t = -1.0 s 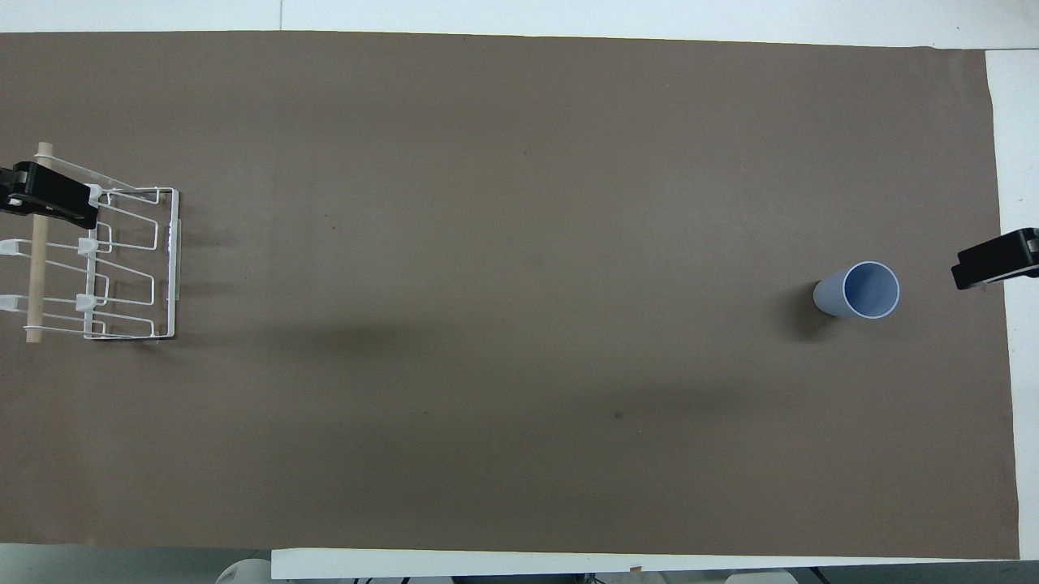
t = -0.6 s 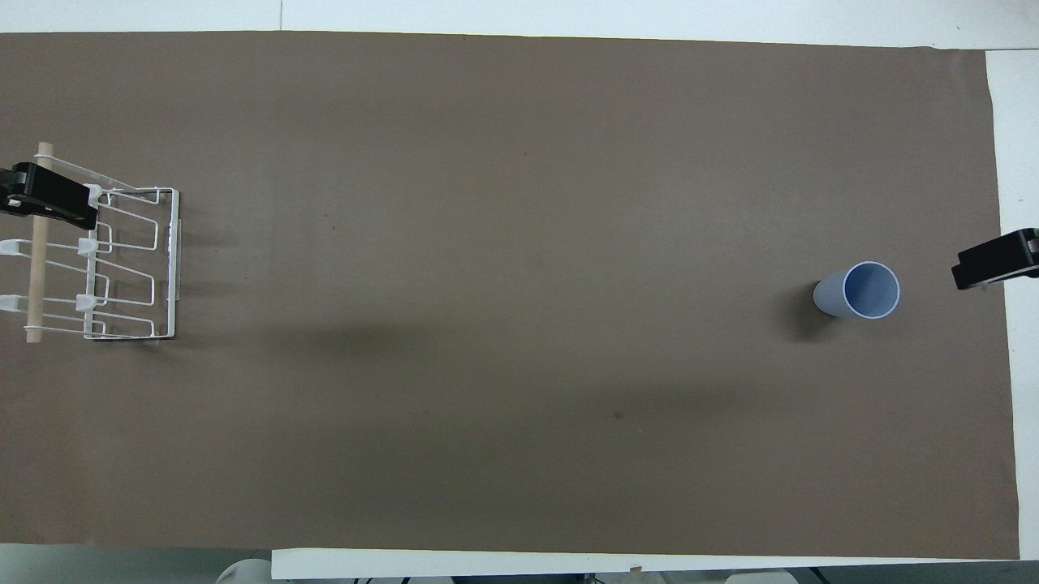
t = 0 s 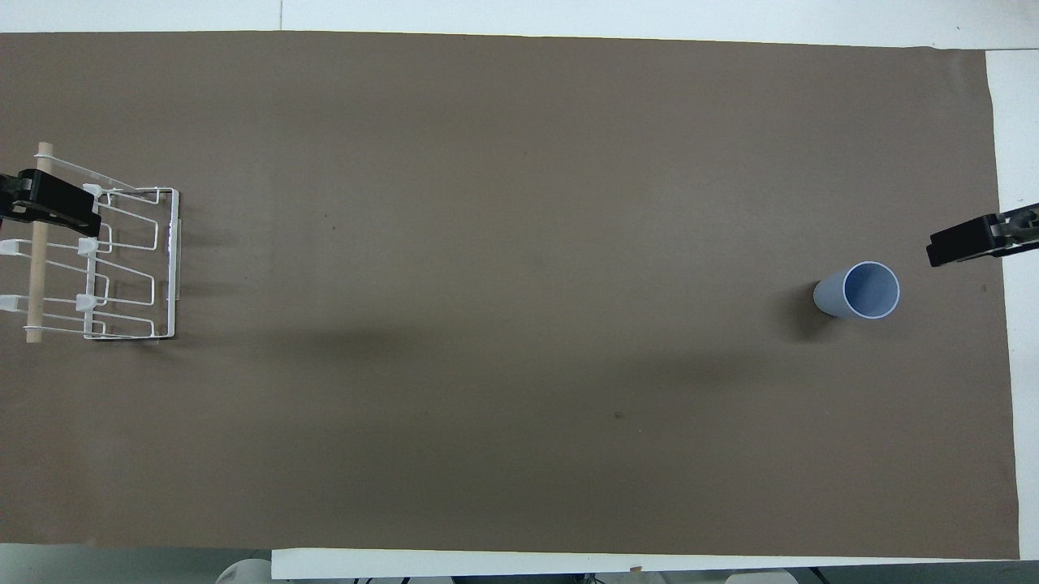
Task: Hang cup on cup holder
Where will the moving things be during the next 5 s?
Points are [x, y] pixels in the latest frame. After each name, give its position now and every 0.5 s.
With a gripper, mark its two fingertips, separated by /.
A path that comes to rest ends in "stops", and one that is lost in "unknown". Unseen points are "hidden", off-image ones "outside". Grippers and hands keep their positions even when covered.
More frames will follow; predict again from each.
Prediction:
blue cup: [857, 292] [857, 292] [857, 292] [856, 292] [847, 294] [782, 267] [590, 231] [396, 261] [383, 260] stops
robot's left gripper: [89, 226]/outside [89, 227]/outside [89, 229]/outside [86, 230]/outside [87, 234]/outside [95, 246]/[3, 255] [162, 208]/[99, 272] [229, 148]/[213, 241] [309, 208]/[300, 296] [355, 225]/[350, 307] [365, 231]/[363, 291]
robot's right gripper: [1032, 240]/[939, 256] [926, 253]/[862, 262] [926, 268]/[868, 281] [911, 282]/[862, 297] [869, 288]/[865, 289] [822, 264]/[820, 265] [627, 237]/[625, 237] [435, 276]/[432, 274] stops

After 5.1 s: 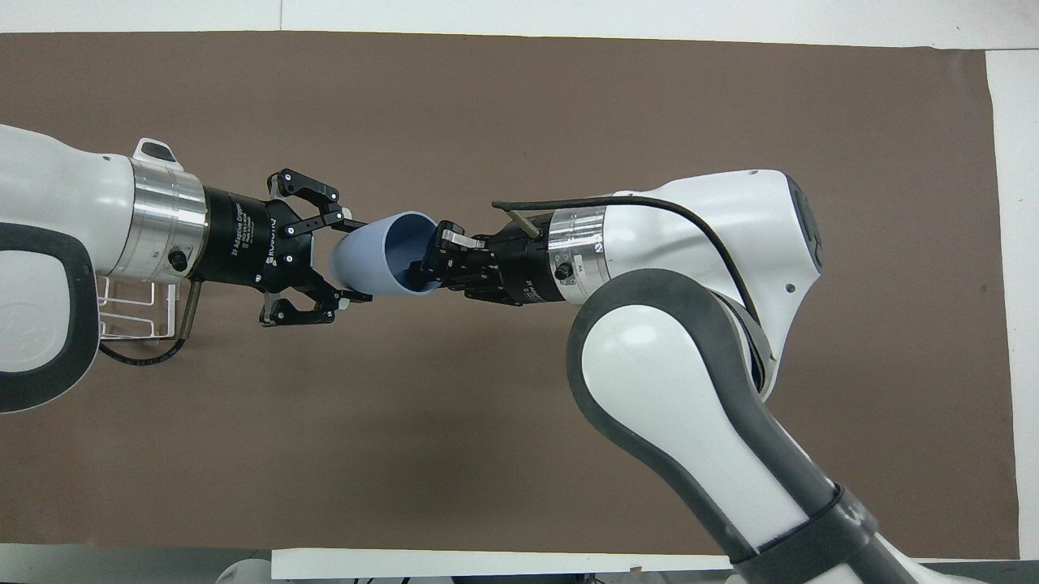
blue cup: [386, 255] [351, 250] [222, 298] [37, 225] [31, 170] [55, 174] [108, 196] [116, 202] stops
robot's left gripper: [365, 231]/[364, 291] [325, 227]/[325, 284] [189, 269]/[176, 323] [25, 199]/[11, 257] [12, 137]/[6, 194] [43, 147]/[39, 200] [99, 144]/[88, 201] [85, 133]/[80, 201] [60, 149]/[45, 216] [73, 218]/[2, 274] [94, 266]/outside
robot's right gripper: [433, 274]/[425, 269] [586, 240]/[543, 205] [806, 248]/[739, 235] [1005, 286]/[907, 285] [1006, 281]/[909, 287] [1007, 280]/[910, 289] stops

